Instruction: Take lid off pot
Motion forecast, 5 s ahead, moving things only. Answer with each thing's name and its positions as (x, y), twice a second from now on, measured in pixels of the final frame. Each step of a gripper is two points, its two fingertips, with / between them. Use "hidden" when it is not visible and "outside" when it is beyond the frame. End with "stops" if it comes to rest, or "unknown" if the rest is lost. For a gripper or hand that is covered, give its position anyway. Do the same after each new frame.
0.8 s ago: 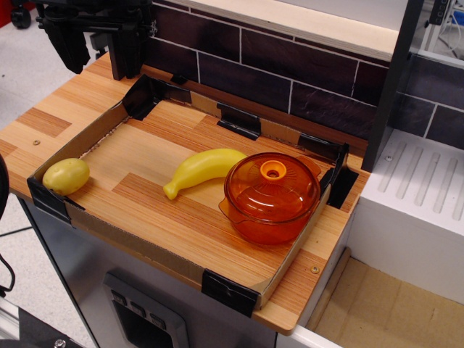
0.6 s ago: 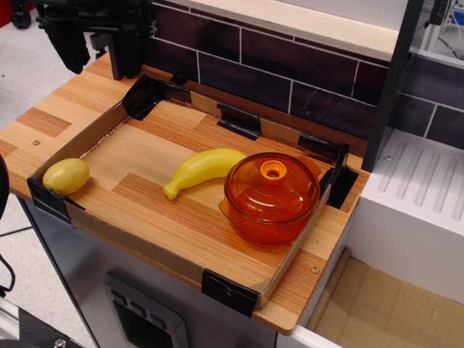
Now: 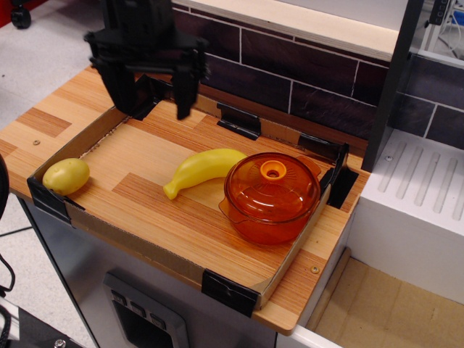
transparent orange pot lid: (272, 186) (272, 186) (272, 186) (272, 186) (272, 186) (269, 188) (250, 139) (200, 100) (167, 99) (158, 111) (163, 118)
black robot gripper: (127, 112)/(183, 118) (190, 133)/(251, 141) (233, 152)/(296, 162) (243, 169)/(304, 180) (246, 180)/(296, 189) (251, 183)/(285, 189) (231, 134)/(265, 137) (180, 95)/(212, 95) (149, 95)/(179, 94) (140, 105)/(170, 105) (141, 101)/(179, 100)

